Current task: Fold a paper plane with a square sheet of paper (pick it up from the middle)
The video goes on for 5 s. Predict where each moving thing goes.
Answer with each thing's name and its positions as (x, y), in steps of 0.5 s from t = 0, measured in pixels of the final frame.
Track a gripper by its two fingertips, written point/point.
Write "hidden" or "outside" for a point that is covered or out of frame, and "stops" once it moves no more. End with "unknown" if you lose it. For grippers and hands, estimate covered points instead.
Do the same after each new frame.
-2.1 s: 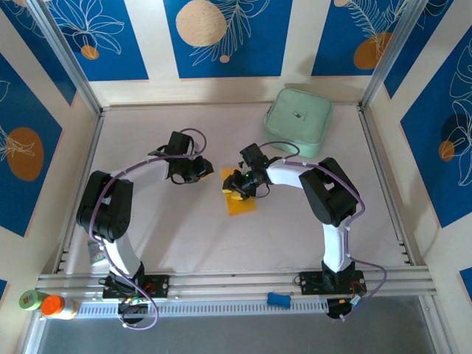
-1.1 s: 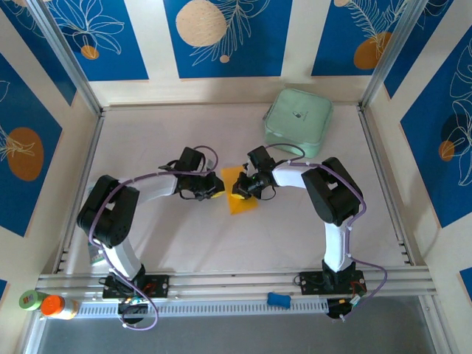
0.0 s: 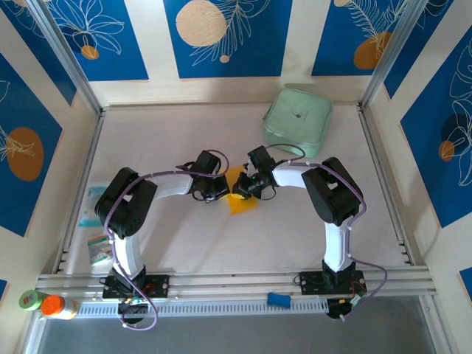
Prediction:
robot's left gripper: (228, 194)/(228, 194) (227, 194)/(228, 194) (228, 193)/(228, 193) (233, 188)/(233, 187) (236, 206)/(236, 206) (237, 208)/(237, 208) (235, 210)/(235, 210) (225, 214)/(225, 214) (232, 206)/(233, 206) stops

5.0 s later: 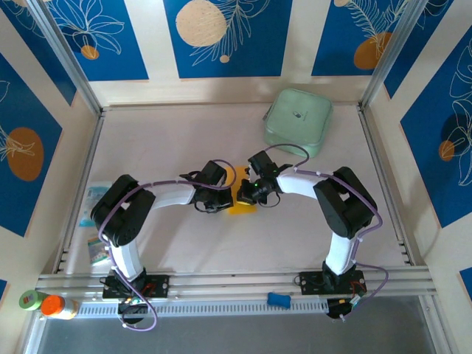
orange folded paper: (238, 190) (238, 190) (239, 190) (239, 191) (240, 192) (240, 192) (240, 192) (240, 192) (240, 192) (240, 192) (242, 180)
robot's left gripper: (231, 207)/(231, 207) (231, 207)/(231, 207) (230, 208)/(231, 208) (231, 207)/(231, 207) (234, 195)/(238, 194) (234, 194)/(236, 193) (231, 196)/(233, 195) (231, 196)/(233, 195) (231, 196)/(233, 195) (231, 196)/(233, 195) (214, 186)/(225, 176)
robot's right gripper: (239, 201)/(239, 201) (239, 201)/(239, 201) (250, 190)/(250, 190) (255, 180)/(255, 180) (254, 192)/(261, 196) (250, 194)/(256, 199) (243, 192)/(250, 197) (242, 193)/(248, 197) (240, 195)/(244, 198) (240, 194)/(241, 195) (244, 177)/(244, 177)

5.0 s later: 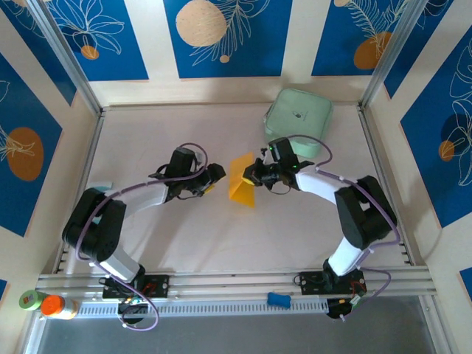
orange folded paper: (242, 180) (239, 166) (240, 163) (236, 167) (202, 161) (204, 177) (218, 184) (219, 185) (219, 186) (232, 190) (237, 191)
robot's left gripper: (214, 186)/(225, 176) (230, 174)/(236, 162) (234, 170)/(237, 164) (233, 172)/(233, 171) (203, 168)/(203, 168) (199, 180)/(199, 180) (221, 187)/(230, 189) (192, 174)/(210, 166) (176, 188)/(196, 175) (184, 192)/(203, 180) (205, 199)/(221, 188)
robot's right gripper: (244, 177)/(244, 177) (243, 161)/(243, 161) (243, 162)/(243, 162) (245, 164)/(250, 169) (270, 158)/(284, 164) (278, 165)/(293, 171) (284, 168)/(298, 176) (243, 178)/(256, 181) (216, 188)/(226, 191) (228, 197)/(237, 198) (238, 184)/(246, 187)

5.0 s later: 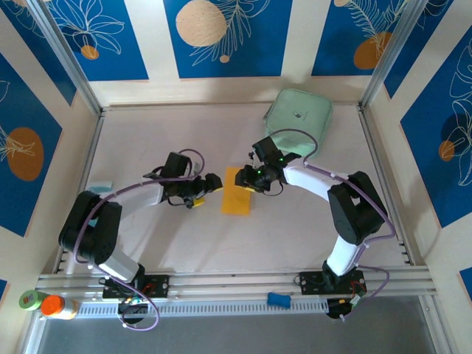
robot's left gripper: (205, 200)/(221, 188) (218, 206)/(228, 199) (222, 206)/(229, 201) (224, 206)/(230, 202) (228, 200)/(233, 197) (230, 196)/(230, 195) (231, 191)/(231, 191) (231, 190)/(231, 190) (229, 190)/(230, 190) (221, 192)/(227, 187) (223, 182)/(228, 178)
robot's right gripper: (238, 185)/(246, 187) (238, 195)/(245, 198) (240, 196)/(247, 199) (241, 196)/(247, 199) (241, 196)/(247, 199) (242, 194)/(248, 197) (238, 189)/(249, 185) (234, 206)/(242, 194) (232, 202)/(236, 196) (233, 202)/(234, 200) (234, 207)/(234, 207)

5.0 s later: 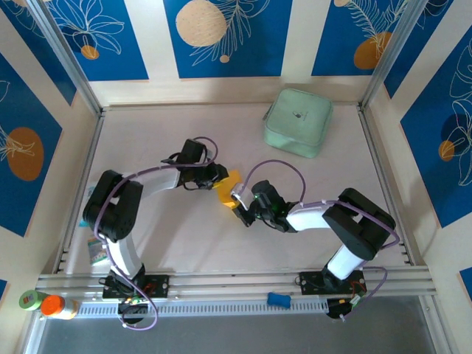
robot's left gripper: (223, 182)/(228, 178) (227, 188)/(230, 187) (227, 189)/(230, 188) (227, 186)/(234, 184) (229, 187)/(233, 186) (231, 186)/(235, 185) (231, 186)/(235, 186) (231, 186)/(235, 185) (231, 186)/(235, 185) (230, 183)/(236, 182) (228, 189)/(232, 188)
robot's right gripper: (234, 207)/(234, 207) (236, 211)/(236, 211) (238, 206)/(238, 206) (236, 209)/(236, 209) (236, 209)/(236, 209) (239, 206)/(239, 206) stops

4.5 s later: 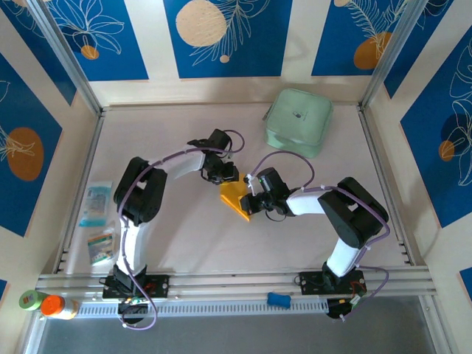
robot's left gripper: (230, 183)/(236, 182) (228, 189)/(232, 188) (228, 189)/(232, 189) (229, 189)/(233, 188) (227, 187)/(232, 185) (233, 198)/(236, 196) (233, 202)/(236, 199) stops
robot's right gripper: (242, 204)/(242, 204) (242, 203)/(242, 203) (241, 203)/(241, 203) (240, 204)/(240, 204) (240, 203)/(240, 203) (240, 203)/(240, 203) (240, 203)/(240, 203) (240, 203)/(240, 203) (240, 203)/(240, 203) (241, 200)/(246, 199) (247, 201)/(252, 202)

